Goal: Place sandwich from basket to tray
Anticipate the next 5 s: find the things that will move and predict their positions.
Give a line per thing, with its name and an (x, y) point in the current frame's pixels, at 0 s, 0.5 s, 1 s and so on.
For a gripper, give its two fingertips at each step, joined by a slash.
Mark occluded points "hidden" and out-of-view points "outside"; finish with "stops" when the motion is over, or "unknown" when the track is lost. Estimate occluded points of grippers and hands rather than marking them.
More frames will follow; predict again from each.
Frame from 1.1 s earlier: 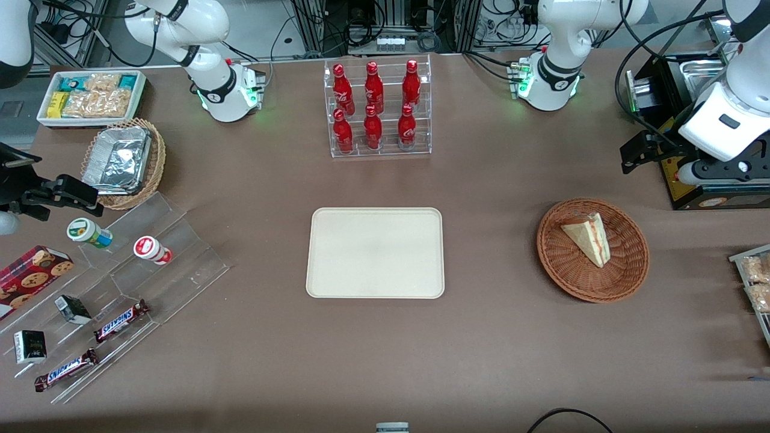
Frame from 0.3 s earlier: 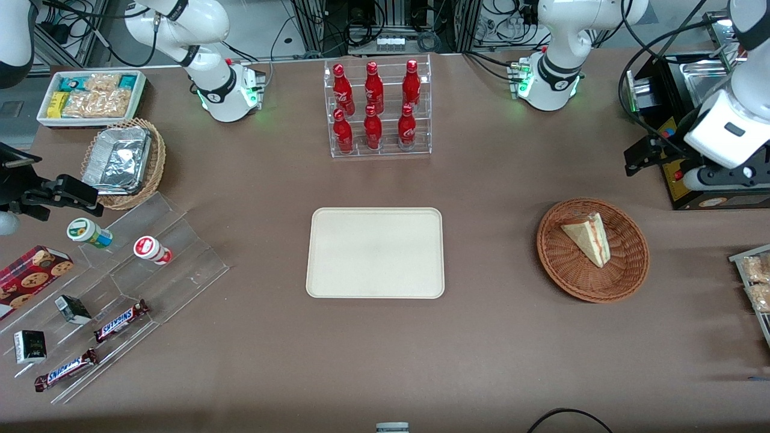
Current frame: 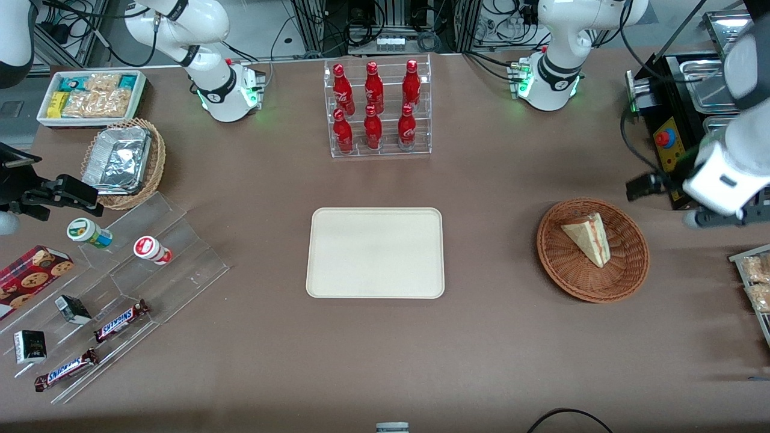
triangular sandwich: (590, 237) (590, 237) (590, 237) (590, 237) (590, 237) (592, 236) (588, 236) hidden hidden (410, 256) (408, 255)
gripper: (630, 196)/(677, 191) (614, 236)/(650, 223) (589, 241)/(617, 224) (591, 237)/(616, 219) (582, 239)/(606, 222) (585, 236)/(597, 227) (583, 236)/(593, 231) (504, 243)/(514, 241) (445, 250)/(455, 250) (410, 251)/(421, 252) (401, 249)/(422, 250)

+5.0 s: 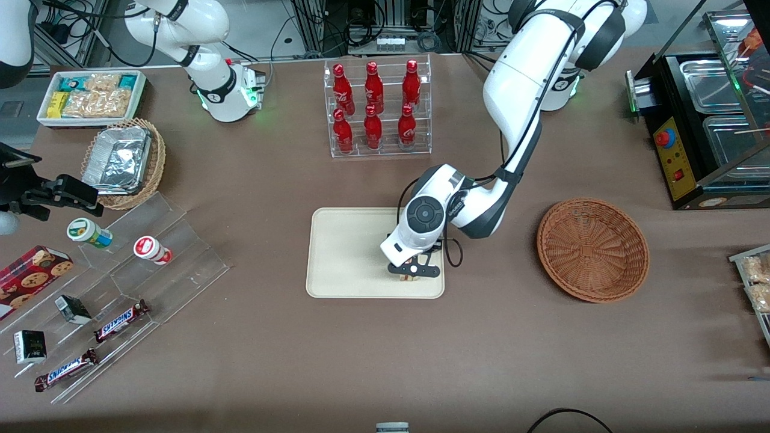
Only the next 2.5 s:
gripper: (402, 248)/(421, 250) (422, 264)/(457, 261) (518, 263)/(558, 252) (596, 235)/(638, 228) (614, 189)/(659, 182) (619, 166)/(669, 165)

